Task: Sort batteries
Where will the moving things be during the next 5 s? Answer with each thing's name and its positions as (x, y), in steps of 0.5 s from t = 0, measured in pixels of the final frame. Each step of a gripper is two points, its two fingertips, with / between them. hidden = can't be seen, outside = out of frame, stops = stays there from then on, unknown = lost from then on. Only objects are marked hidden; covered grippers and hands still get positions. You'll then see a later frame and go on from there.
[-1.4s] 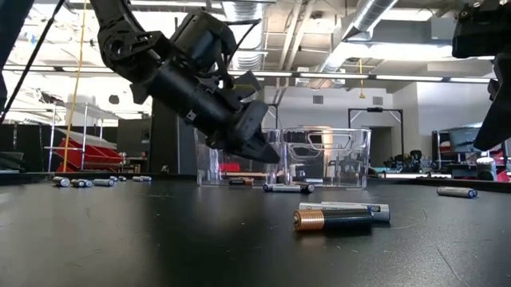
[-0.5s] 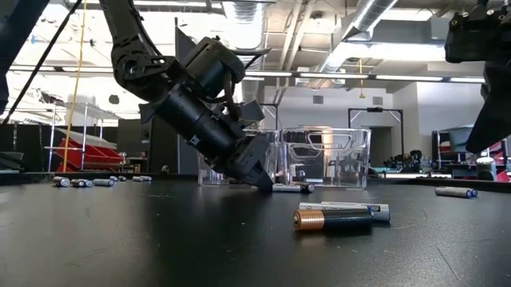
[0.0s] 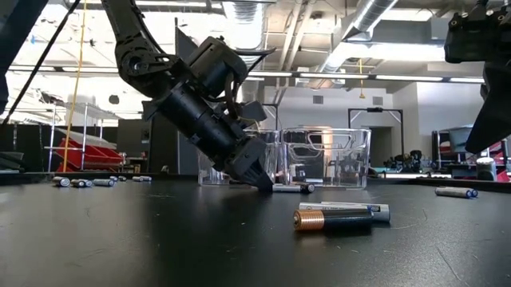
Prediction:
silver and blue battery: (277, 187) (274, 176) (272, 165) (272, 145) (282, 93) (304, 119) (319, 153) (320, 170) (316, 181) stops
left gripper: (269, 192)/(273, 188) (268, 180)/(272, 176) (267, 168)/(270, 164) (268, 148)/(272, 144) (281, 97)/(284, 93) (303, 122)/(307, 119) (319, 156)/(323, 154) (320, 170)/(324, 168) (316, 163)/(323, 160) (312, 114)/(318, 111) (286, 56)/(292, 51)
right gripper: (473, 154)/(465, 148) (472, 154)/(465, 148) (472, 153)/(464, 148) (471, 153)/(464, 148) (472, 154)/(465, 148) (464, 154)/(456, 148) (459, 158)/(452, 151) (461, 163)/(454, 157) (461, 163)/(454, 158) (458, 162)/(452, 156) (437, 151)/(431, 141)

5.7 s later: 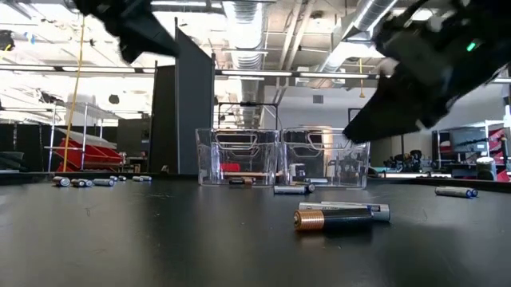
black and copper battery: (302, 188) (302, 188) (306, 188) (312, 183) (307, 144) (285, 54) (264, 97) (244, 139) (234, 165) (237, 178) (238, 182)
left gripper: (176, 57)/(180, 53) (137, 104)/(141, 101) (137, 105)/(141, 101) (140, 101)/(144, 97) (142, 99)/(146, 95) stops
right gripper: (354, 144)/(343, 132) (309, 187)/(305, 180) (306, 190)/(294, 184) (310, 187)/(303, 181) (304, 149)/(300, 143) (283, 59)/(278, 53) (261, 100)/(261, 96) (240, 141)/(243, 139) (230, 165)/(236, 165) (230, 164)/(240, 164) (248, 123)/(242, 119)

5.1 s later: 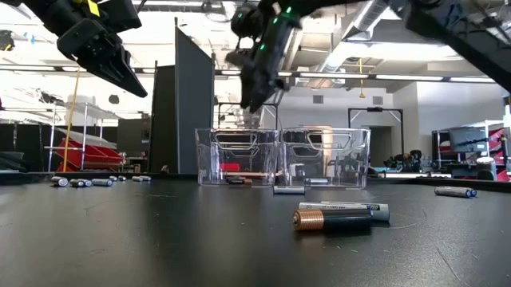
silver and blue battery: (290, 190) (290, 190) (290, 190) (290, 190) (284, 190) (282, 189) (279, 189) (284, 164) (295, 122) (301, 100) (303, 155)
left gripper: (144, 97)/(148, 94) (149, 90)/(153, 85) (155, 82)/(159, 77) (157, 84)/(161, 78) (157, 84)/(160, 78) (157, 83)/(160, 78) (157, 83)/(160, 77) (160, 80)/(164, 75) (166, 75)/(170, 70) (170, 72)/(175, 67) (170, 73)/(175, 68)
right gripper: (252, 112)/(243, 108) (311, 85)/(302, 76) (370, 58)/(362, 43) (363, 199)/(358, 191) (297, 197)/(292, 191) (290, 196)/(286, 190) (282, 194)/(279, 189) (285, 168)/(282, 163) (295, 126)/(292, 121) (302, 104)/(297, 100) (304, 156)/(299, 154)

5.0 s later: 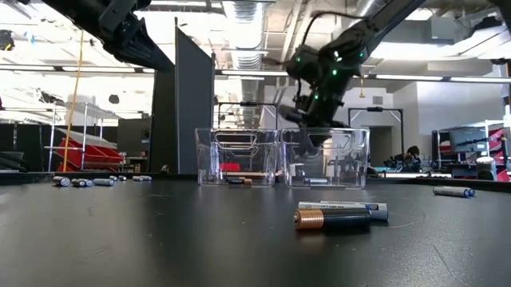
silver and blue battery: (316, 181) (317, 179) (324, 180) (337, 182) (344, 183) stops
silver and blue battery: (303, 155) (308, 170) (306, 176) (302, 179) stops
right gripper: (304, 156)/(299, 154) (310, 172)/(305, 170) (312, 171)/(304, 169) (322, 133)/(314, 130) (352, 108)/(345, 103) (414, 114)/(404, 107) (462, 158)/(448, 151) (473, 179)/(458, 173) (470, 189)/(455, 183) (461, 191)/(452, 186) (454, 195)/(448, 189)

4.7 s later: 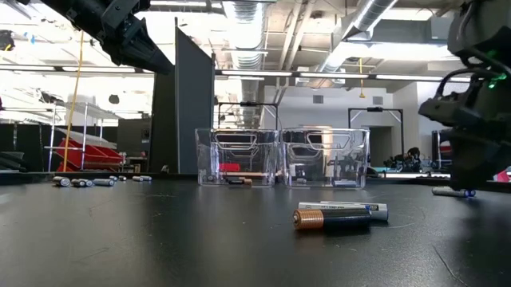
silver and blue battery: (450, 192) (448, 192) (444, 189) (425, 161) (372, 111) (348, 128) (323, 146) (317, 167) (318, 179) stops
left gripper: (168, 75)/(173, 69) (168, 75)/(173, 69) (168, 75)/(173, 69) (168, 75)/(173, 69) (168, 75)/(173, 69) (168, 75)/(172, 70) (167, 76)/(171, 70) (167, 76)/(171, 70) (167, 76)/(171, 70) (162, 82)/(166, 76) (155, 90)/(160, 83)
right gripper: (457, 192)/(451, 187) (451, 197)/(446, 191) (448, 193)/(443, 188) (428, 166)/(424, 161) (376, 114)/(372, 110) (351, 130)/(346, 128) (326, 147)/(321, 145) (319, 167)/(314, 166) (320, 168)/(312, 167) (337, 130)/(330, 126) (359, 82)/(352, 75)

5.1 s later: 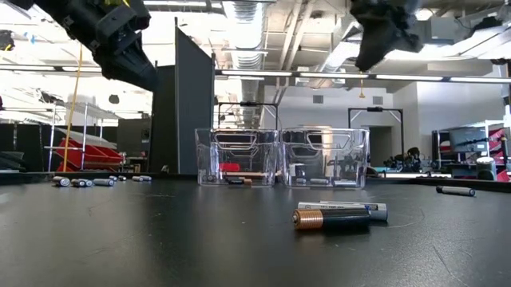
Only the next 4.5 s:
silver and blue battery: (104, 183) (104, 183) (104, 183) (104, 183) (104, 183) (104, 183) (106, 183) (116, 173) (129, 161) (141, 148)
left gripper: (154, 92)/(159, 84) (140, 118)/(146, 114) (126, 144)/(132, 143) (109, 160)/(120, 158) (100, 177)/(114, 175) (96, 186)/(111, 182) (97, 188)/(108, 184) (109, 178)/(118, 174) (123, 166)/(131, 162) (137, 153)/(144, 150)
right gripper: (363, 73)/(356, 65) (346, 77)/(345, 78) (331, 87)/(335, 100) (327, 82)/(331, 96) (327, 81)/(331, 95) (327, 81)/(331, 95) (327, 81)/(331, 95) (347, 87)/(351, 101) (371, 95)/(375, 109) (395, 102)/(400, 116)

